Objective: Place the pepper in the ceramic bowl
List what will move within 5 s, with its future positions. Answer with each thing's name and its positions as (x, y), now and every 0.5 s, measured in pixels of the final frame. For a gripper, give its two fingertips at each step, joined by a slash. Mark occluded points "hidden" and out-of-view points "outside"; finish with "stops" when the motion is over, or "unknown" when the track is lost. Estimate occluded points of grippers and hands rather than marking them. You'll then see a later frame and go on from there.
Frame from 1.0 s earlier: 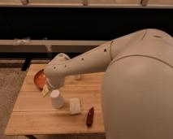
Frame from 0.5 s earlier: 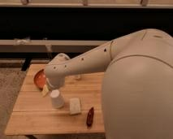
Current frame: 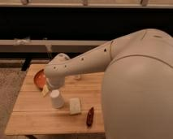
dark red pepper: (90, 117) (90, 117) (90, 117) (90, 117) (90, 117) (90, 117) (90, 117) (90, 117) (92, 118) (92, 116) (86, 104)
robot's right gripper: (44, 96)/(62, 87) (44, 96)/(62, 87) (44, 96)/(62, 87) (54, 96)/(72, 86) (70, 100)/(88, 93) (78, 106)/(96, 103) (86, 111)/(104, 111) (83, 116)/(101, 115) (86, 116)/(97, 116) (90, 113)/(92, 113) (84, 101)/(86, 101)

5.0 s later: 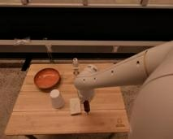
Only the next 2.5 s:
dark red pepper: (86, 104) (76, 90) (65, 80) (55, 75) hidden hidden
robot's right gripper: (84, 101)/(86, 101) (75, 88)/(77, 88) (62, 80)/(63, 79) (52, 76)/(53, 74) (43, 78)/(51, 70) (41, 79)/(53, 67)

